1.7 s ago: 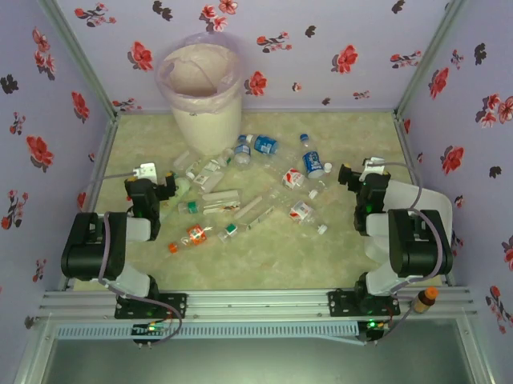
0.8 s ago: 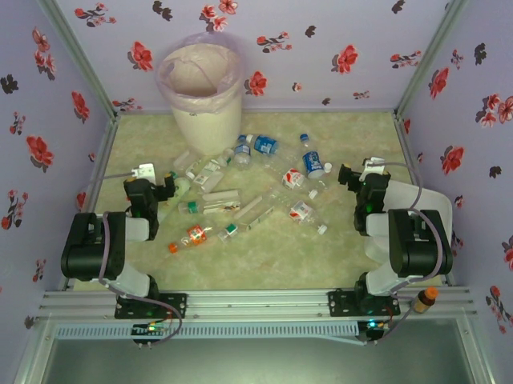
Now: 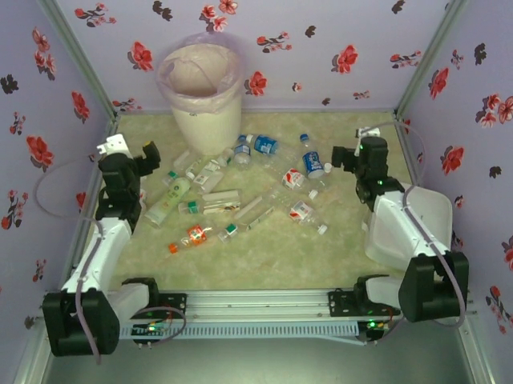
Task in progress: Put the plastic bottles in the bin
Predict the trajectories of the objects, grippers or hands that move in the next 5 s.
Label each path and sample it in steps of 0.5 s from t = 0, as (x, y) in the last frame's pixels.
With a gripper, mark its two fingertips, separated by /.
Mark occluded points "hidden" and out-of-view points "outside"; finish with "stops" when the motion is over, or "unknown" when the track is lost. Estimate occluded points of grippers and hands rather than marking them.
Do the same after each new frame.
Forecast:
large blue-label bottle with blue cap: (312, 161) (312, 161) (312, 161) (312, 157) (310, 140) (281, 145) (264, 144) (237, 113) (187, 49) (191, 58) (201, 89)
robot's left gripper: (116, 154)/(147, 144) (149, 168)/(175, 156) (160, 173)/(186, 162) (162, 174)/(187, 162) (191, 160)/(213, 152) (248, 156)/(267, 155) (262, 154)/(274, 153) (238, 119)/(248, 119) (180, 45)/(191, 45) (187, 66)/(198, 66) (184, 73)/(207, 73)
robot's right gripper: (341, 150)/(372, 152) (307, 154)/(328, 152) (306, 151)/(325, 151) (303, 149)/(316, 149) (306, 127)/(316, 129) (277, 133)/(282, 138) (266, 132)/(271, 136) (276, 130)/(297, 138) (303, 186)/(331, 187) (304, 207)/(331, 204) (299, 218)/(324, 213)

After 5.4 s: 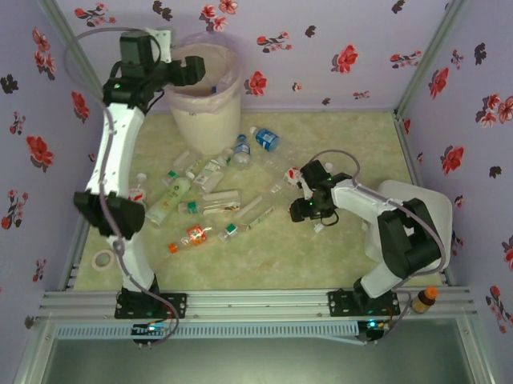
clear bottle with red-white label: (296, 206) (284, 188) (256, 164) (241, 154) (212, 93) (193, 58) (196, 78) hidden hidden hidden hidden
brown bottle with orange cap: (425, 300) (425, 300) (425, 300) (425, 300) (424, 300) (422, 300) hidden (410, 290) stops
robot's left gripper: (175, 65)/(201, 64) (173, 115)/(197, 107) (224, 143)/(242, 135) (233, 138)/(243, 132) (188, 56)/(197, 50) (165, 19)/(175, 13) (188, 63)/(199, 60) (185, 70)/(210, 68) (151, 54)/(184, 54) (157, 133)/(184, 128) (202, 136)/(222, 127)
robot's right gripper: (296, 217)/(313, 215) (289, 202)/(301, 201) (258, 185)/(268, 183) (249, 183)/(260, 182) (258, 174)/(279, 172) (283, 184)/(304, 181) (294, 179)/(313, 173) (288, 184)/(309, 171) (287, 189)/(304, 178) (292, 187)/(305, 179) (287, 188)/(300, 181)

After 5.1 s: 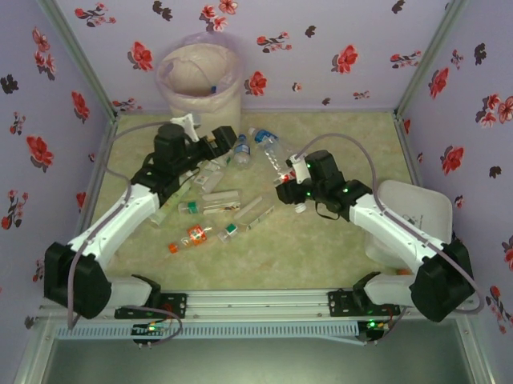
clear bottle with red-white label: (283, 173) (269, 174) (256, 174) (244, 159) (205, 82) (194, 69) (196, 80) (200, 96) (201, 100) stops
square clear bottle with green neck: (249, 216) (249, 216) (249, 216) (249, 216) (249, 216) (249, 216) (249, 216) (249, 216) (249, 216) (252, 216) (266, 215)
robot's left gripper: (215, 140)/(235, 131) (232, 145)/(249, 136) (235, 147)/(247, 140) (227, 134)/(238, 129) (180, 46)/(192, 43) (164, 18)/(177, 15) (180, 57)/(193, 56) (185, 70)/(208, 71) (153, 47)/(184, 48) (156, 78)/(186, 79) (154, 94)/(183, 92)
robot's right gripper: (280, 189)/(293, 183) (257, 188)/(267, 183) (251, 190)/(261, 186) (242, 185)/(258, 177) (269, 164)/(291, 157) (277, 175)/(299, 170) (276, 180)/(297, 186) (267, 191)/(286, 204) (242, 208)/(263, 220) (242, 213)/(259, 224) (266, 210)/(275, 213)

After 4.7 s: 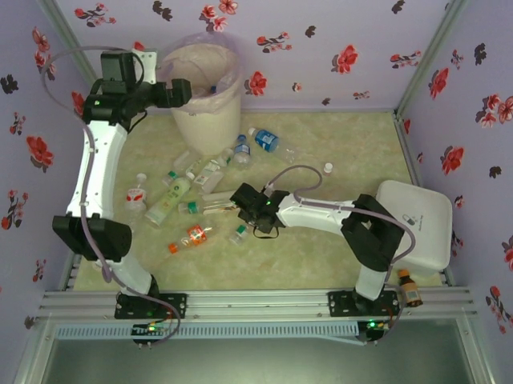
square clear bottle with green neck: (253, 215) (269, 215) (266, 215) (268, 209) (254, 191) (247, 180) (246, 160) (229, 105) (202, 57) (200, 83) (201, 94)
robot's left gripper: (157, 87)/(187, 87) (169, 112)/(194, 108) (177, 145)/(200, 137) (180, 153)/(202, 143) (210, 154)/(227, 147) (230, 160)/(242, 154) (233, 152)/(241, 148) (207, 79)/(217, 75) (176, 26)/(188, 21) (192, 69)/(205, 66) (192, 89)/(214, 85)
robot's right gripper: (248, 213)/(260, 220) (274, 205)/(288, 208) (258, 216)/(285, 214) (266, 219)/(280, 215) (255, 200)/(267, 194) (245, 190)/(256, 184) (242, 183)/(256, 176) (269, 152)/(296, 145) (301, 164)/(331, 161) (305, 147)/(336, 141) (287, 149)/(308, 133)

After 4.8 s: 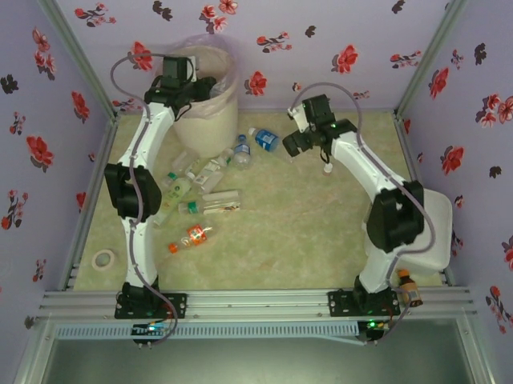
blue-label bottle with white cap: (274, 145) (274, 145) (277, 147) (273, 154) (240, 178) (231, 176) (229, 155) (208, 71) (185, 47) (189, 65) (200, 91)
robot's left gripper: (198, 89)/(212, 86) (168, 67)/(195, 59) (146, 119)/(172, 111) (180, 167)/(191, 150) (218, 159)/(227, 141) (215, 152)/(220, 146) (215, 131)/(220, 127) (176, 25)/(182, 22) (150, 11)/(157, 6) (170, 37)/(178, 35) (198, 78)/(207, 77)
robot's right gripper: (292, 144)/(316, 129) (282, 155)/(300, 140) (278, 162)/(290, 152) (289, 166)/(300, 158) (247, 203)/(258, 194) (238, 205)/(247, 196) (236, 196)/(258, 180) (271, 182)/(300, 174) (294, 188)/(325, 188) (292, 192)/(321, 192) (263, 164)/(287, 166)

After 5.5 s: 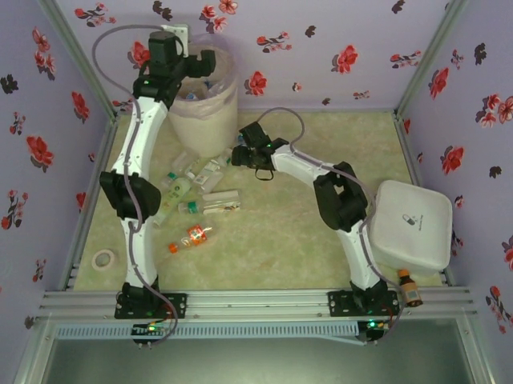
small bottle with blue cap: (242, 152) (245, 149) (254, 169) (247, 180) (237, 180) (231, 172) (224, 133) (199, 62) (198, 62) (204, 80) (208, 90)
robot's left gripper: (178, 54)/(207, 54) (153, 104)/(184, 98) (175, 163)/(193, 148) (212, 171)/(226, 157) (221, 171)/(231, 159) (223, 166)/(227, 162) (218, 129)/(223, 126) (174, 34)/(182, 31) (186, 43)/(194, 40) (200, 79)/(213, 77) (180, 70)/(207, 67)
robot's right gripper: (238, 159)/(258, 161) (241, 159)/(255, 161) (257, 177)/(271, 177) (249, 198)/(260, 194) (238, 197)/(249, 192) (236, 195)/(246, 191) (248, 186)/(267, 179) (261, 190)/(282, 183) (270, 198)/(293, 191) (263, 203)/(286, 193) (248, 212)/(260, 191)

